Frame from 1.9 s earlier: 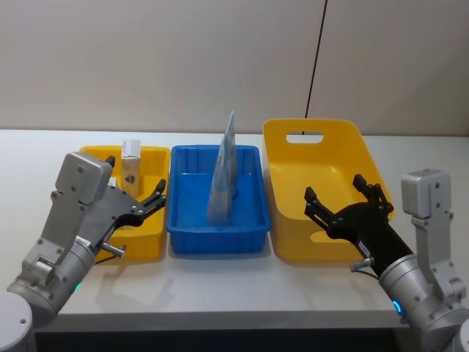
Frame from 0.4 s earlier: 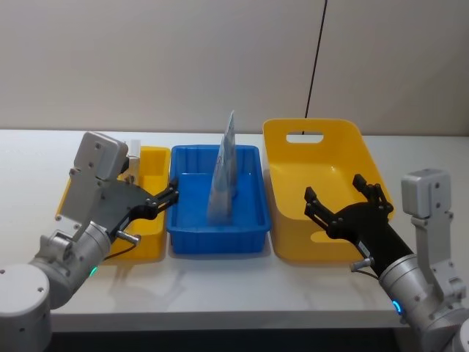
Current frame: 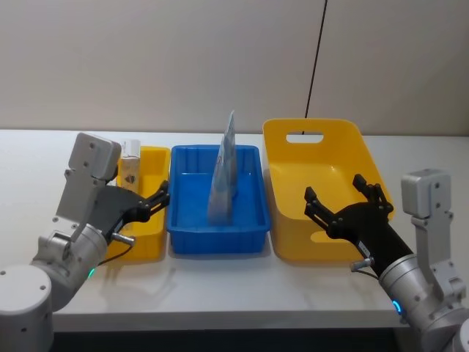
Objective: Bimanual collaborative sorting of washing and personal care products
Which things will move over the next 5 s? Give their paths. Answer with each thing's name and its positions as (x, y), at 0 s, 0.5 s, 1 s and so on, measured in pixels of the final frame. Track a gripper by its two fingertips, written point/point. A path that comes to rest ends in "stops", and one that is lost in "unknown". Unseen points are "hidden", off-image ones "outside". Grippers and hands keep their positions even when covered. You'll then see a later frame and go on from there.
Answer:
white marbled soap box: (112, 203) (112, 203) (112, 203) (112, 203) (112, 203) (112, 203) (112, 203) (111, 204) (110, 203) (110, 192) (112, 168)
robot's left gripper: (116, 168)/(163, 185) (98, 180)/(147, 192) (83, 188)/(131, 197) (75, 191)/(121, 197) (77, 196)/(121, 199) (82, 199)/(125, 202) (88, 200)/(130, 204) (96, 202)/(121, 204) (97, 202)/(113, 203) (97, 186)/(113, 188) (96, 153)/(113, 158)

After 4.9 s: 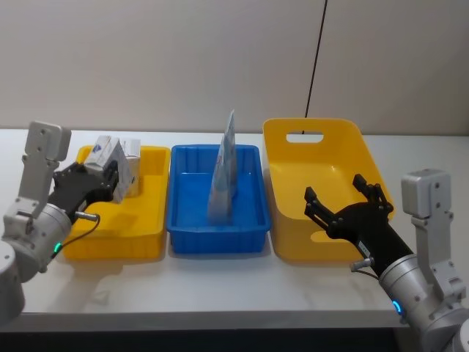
white marbled soap box: (109, 169) (124, 163) (139, 156) (163, 175) (191, 212) (210, 252) (204, 268) (190, 268) (183, 267) stops
robot's left gripper: (96, 160)/(113, 164) (106, 139)/(123, 148) (128, 142)/(143, 155) (155, 160)/(166, 178) (184, 194)/(191, 215) (205, 233)/(208, 257) (198, 248)/(201, 273) (183, 248)/(186, 272) (177, 247)/(180, 271) stops
robot's right gripper: (309, 189)/(357, 176) (309, 189)/(357, 176) (309, 189)/(357, 176) (309, 189)/(357, 176) (309, 189)/(357, 176) (309, 189)/(357, 176) (309, 189)/(357, 176) (309, 189)/(357, 176) (303, 185)/(348, 167) (296, 177)/(336, 150) (283, 182)/(313, 146)

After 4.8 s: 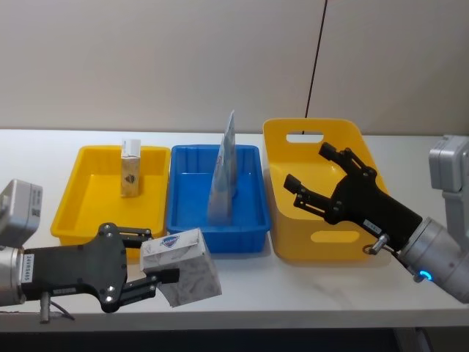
robot's right gripper: (288, 177)/(323, 145) (273, 200)/(296, 158) (264, 231)/(275, 182) (259, 258)/(261, 204) (256, 277)/(253, 220) (239, 278)/(239, 220) (220, 290)/(219, 231) (202, 296)/(201, 237) (185, 294)/(185, 238) (183, 281)/(183, 251) (186, 274)/(185, 254)

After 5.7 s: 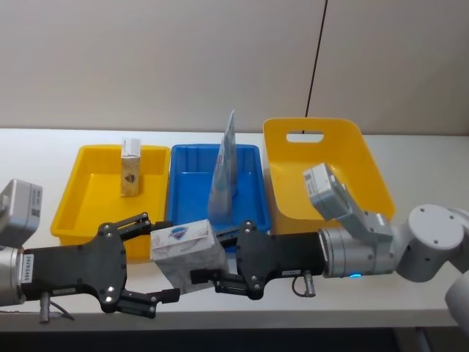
white marbled soap box: (189, 256) (224, 235) (258, 213) (286, 187) (308, 163) (329, 145) (348, 132) (356, 122) (350, 114) (342, 107) (335, 109)
robot's right gripper: (191, 271)/(190, 250) (220, 258)/(220, 238) (259, 229)/(262, 211) (285, 198)/(292, 183) (304, 174)/(314, 163) (325, 155)/(338, 147) (347, 139)/(362, 133) (351, 131)/(366, 126) (345, 122)/(359, 117) (337, 116)/(351, 112) (329, 115)/(343, 111)

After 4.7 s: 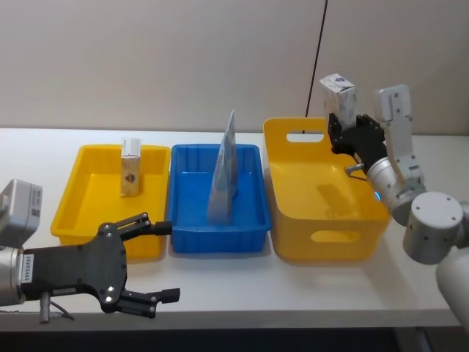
white marbled soap box: (339, 104) (333, 114) (328, 159) (326, 180) (326, 180) (325, 180) (325, 180) hidden (325, 180) stops
robot's right gripper: (334, 114)/(348, 110) (326, 115)/(340, 111) (318, 113)/(351, 105) (310, 109)/(353, 99) (295, 118)/(339, 107) (267, 146)/(312, 134) (251, 162)/(297, 149) (243, 163)/(289, 150) (226, 163)/(271, 148) (215, 164)/(259, 149) (210, 167)/(254, 152)

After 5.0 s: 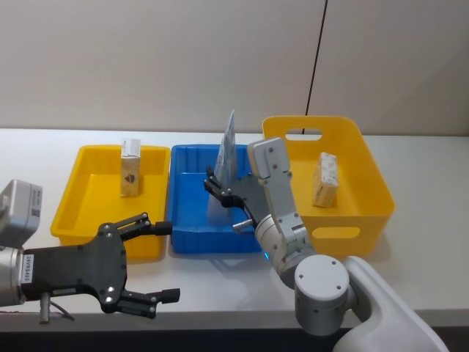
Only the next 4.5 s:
light blue refill pouch: (221, 186) (221, 186) (221, 186) (221, 186) (222, 185) (224, 184) (225, 178) (227, 161) (241, 134) (279, 112)
robot's right gripper: (210, 168)/(253, 152) (207, 171)/(249, 155) (206, 167)/(248, 152) (209, 163)/(239, 151) (219, 159)/(229, 155) (224, 157)/(225, 156) (225, 151)/(227, 151) (229, 128)/(230, 127) (251, 96)/(252, 95) (296, 72)/(297, 72)

